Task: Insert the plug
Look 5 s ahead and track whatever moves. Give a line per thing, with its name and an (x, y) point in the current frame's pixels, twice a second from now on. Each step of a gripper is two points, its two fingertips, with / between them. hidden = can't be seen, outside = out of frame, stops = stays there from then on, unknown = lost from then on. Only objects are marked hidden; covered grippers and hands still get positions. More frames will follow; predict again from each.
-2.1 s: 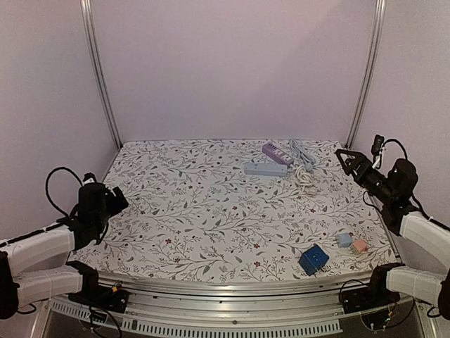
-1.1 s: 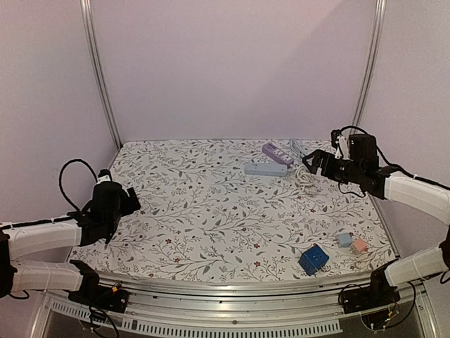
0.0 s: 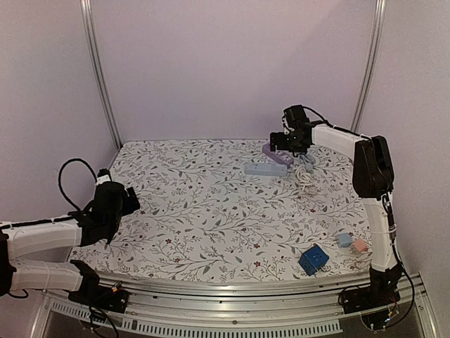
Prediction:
purple power strip: (277, 154) (277, 154) (279, 153) (283, 147) (283, 137) (259, 142) (218, 187) (201, 218) stops
white coiled cord: (304, 180) (304, 180) (304, 179) (302, 178) (299, 174) (283, 181) hidden hidden (255, 218) hidden (254, 218)
robot's right gripper: (272, 145)/(294, 147) (277, 158)/(297, 156) (280, 160)/(292, 158) (283, 159)/(293, 157) (287, 129)/(298, 127) (263, 154)/(273, 149) (219, 203)/(226, 193) (212, 230)/(218, 219) (216, 234)/(230, 217) (239, 229)/(264, 215) (272, 238)/(301, 229)

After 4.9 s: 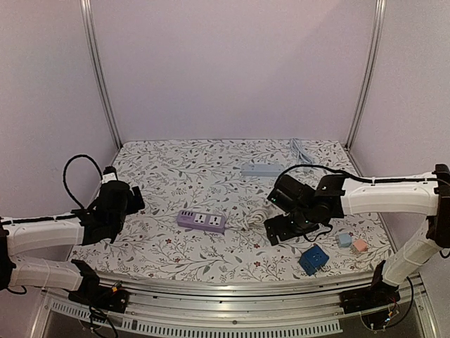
dark blue cube plug adapter: (314, 259) (314, 259) (311, 260) (307, 258) (303, 254) (266, 234) (238, 231) (235, 234) (236, 238) stops
robot's left gripper: (111, 197)/(137, 190) (112, 197)/(138, 190) (111, 197)/(137, 190) (111, 197)/(137, 190) (117, 195)/(143, 190) (161, 185)/(178, 195) (210, 191)/(205, 211) (222, 210)/(218, 237) (231, 218)/(229, 243) (237, 231)/(234, 251) (237, 235)/(235, 252)
robot's right gripper: (268, 236)/(297, 227) (297, 254)/(327, 248) (301, 262)/(325, 257) (299, 260)/(322, 257) (298, 258)/(317, 255) (264, 239)/(279, 236) (244, 240)/(248, 228) (241, 244)/(241, 230) stops

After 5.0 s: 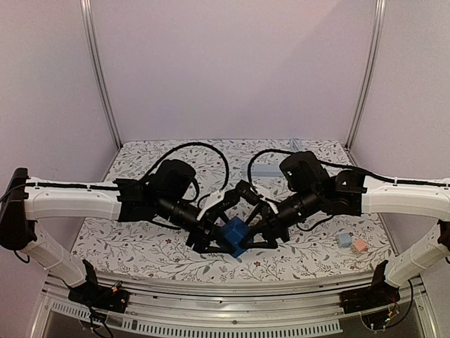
dark blue cube plug adapter: (236, 237) (232, 234) (229, 229) (222, 220) (209, 209) (197, 204) (197, 202) (196, 201) (194, 205) (193, 208) (194, 210)
robot's left gripper: (237, 234)/(235, 252) (237, 236)/(235, 253) (235, 237)/(234, 253) (226, 225)/(230, 238) (203, 210)/(217, 217) (186, 205)/(203, 211) (191, 204)/(208, 211) (187, 210)/(204, 215) (186, 214)/(202, 220) stops
robot's right gripper: (240, 247)/(241, 232) (237, 246)/(239, 230) (236, 242)/(243, 217) (257, 202)/(276, 182) (265, 170)/(293, 165) (269, 175)/(297, 174) (267, 181)/(294, 188) stops

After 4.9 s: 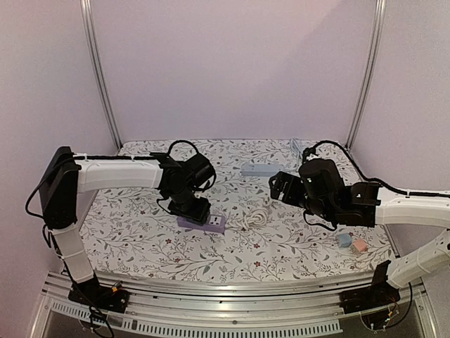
robot's left gripper: (189, 216)/(205, 221) (190, 217)/(206, 222) (191, 217)/(207, 223) (188, 216)/(204, 222) (189, 217)/(206, 222) (190, 217)/(207, 222) (190, 217)/(207, 221) (189, 215)/(211, 222) (193, 213)/(209, 219) (195, 205)/(211, 212) (187, 209)/(202, 217)

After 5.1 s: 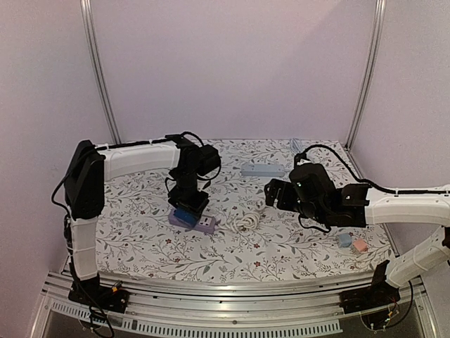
purple power strip: (192, 221) (184, 224) (184, 224) stops
dark blue cube plug adapter: (187, 214) (179, 217) (179, 215) (177, 215) (178, 215) stops
white coiled cord: (244, 221) (236, 223) stops
robot's left gripper: (181, 212)/(197, 219) (173, 214)/(189, 221) (173, 214)/(189, 220) (171, 215)/(187, 220) (173, 216)/(188, 222) (173, 214)/(188, 220) (173, 207)/(195, 215) (167, 193)/(194, 203) (167, 207)/(187, 215) (171, 209)/(186, 214) (171, 209)/(187, 214)

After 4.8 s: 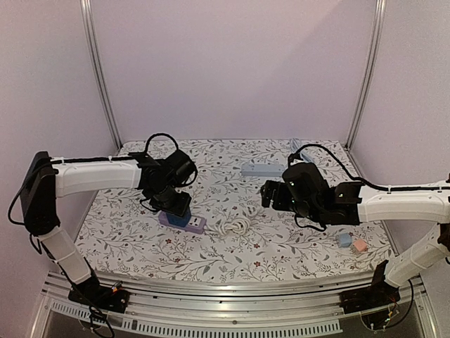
purple power strip: (182, 222) (184, 218) (171, 210) (157, 204) (157, 204) (157, 204) hidden hidden hidden hidden hidden
dark blue cube plug adapter: (179, 213) (181, 210) (168, 203) (154, 196) (153, 196) (153, 196) hidden hidden (153, 196) stops
white coiled cord: (233, 224) (236, 223) (221, 215) (207, 208) (207, 207) (207, 207) hidden hidden hidden hidden hidden
robot's left gripper: (170, 210)/(186, 215) (173, 206)/(189, 211) (161, 196)/(177, 199) (144, 192)/(159, 194) (134, 189)/(161, 191) (150, 175)/(179, 180) (204, 193)/(228, 208) (235, 206)/(253, 224) (230, 216)/(245, 234) (229, 218)/(244, 236) (228, 220)/(243, 236)
robot's right gripper: (262, 189)/(290, 193) (262, 189)/(291, 193) (280, 180)/(307, 188) (283, 177)/(309, 186) (280, 180)/(307, 188) (276, 182)/(304, 189) (290, 184)/(318, 197) (324, 207)/(345, 226) (331, 228)/(349, 249) (333, 230)/(346, 246) (333, 234)/(343, 246)

